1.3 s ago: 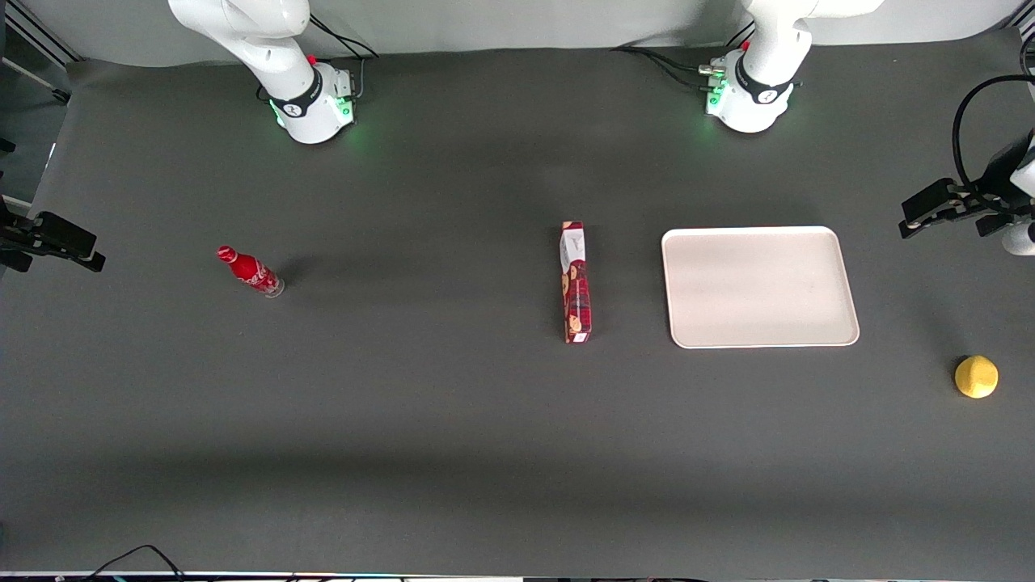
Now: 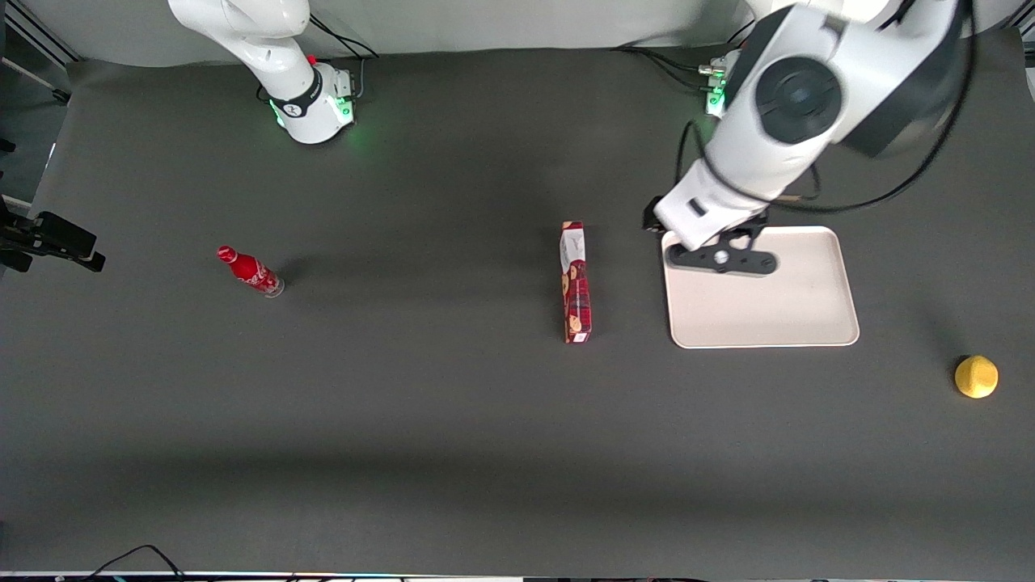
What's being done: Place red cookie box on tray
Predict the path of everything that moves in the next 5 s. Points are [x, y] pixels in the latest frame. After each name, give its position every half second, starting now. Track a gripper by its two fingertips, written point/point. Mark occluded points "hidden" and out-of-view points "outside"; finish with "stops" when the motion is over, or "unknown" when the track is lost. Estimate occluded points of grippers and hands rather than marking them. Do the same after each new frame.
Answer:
red cookie box: [576, 281] [576, 281] [576, 281] [576, 281] [576, 281] [586, 289] [635, 291] [769, 295] [870, 297] [866, 288] [848, 283]
gripper: [659, 234]/[719, 239] [589, 268]/[639, 269] [553, 277]/[597, 276] [553, 281]/[594, 279] [562, 283]/[580, 282] [573, 291]/[578, 290] [622, 295]/[628, 294] [772, 285]/[779, 285] [871, 303]/[877, 303] [858, 289]/[863, 289] [838, 282]/[843, 282]

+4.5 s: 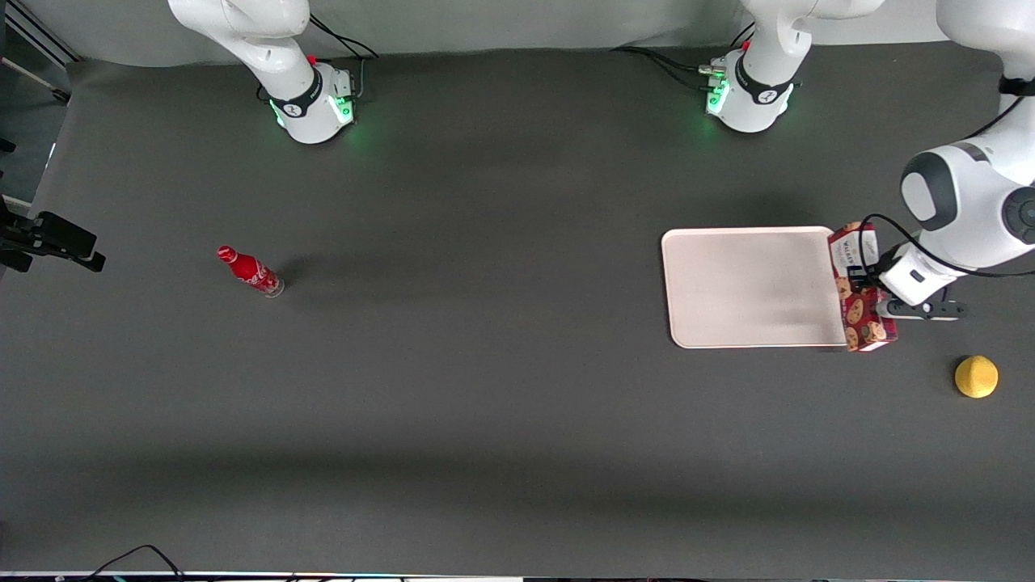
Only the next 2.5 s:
red cookie box: [862, 286] [847, 283] stops
gripper: [854, 287]/[859, 287] [838, 282]/[843, 282] [829, 285]/[842, 284] [827, 294]/[871, 293] [865, 312]/[916, 314] [882, 284]/[945, 285]

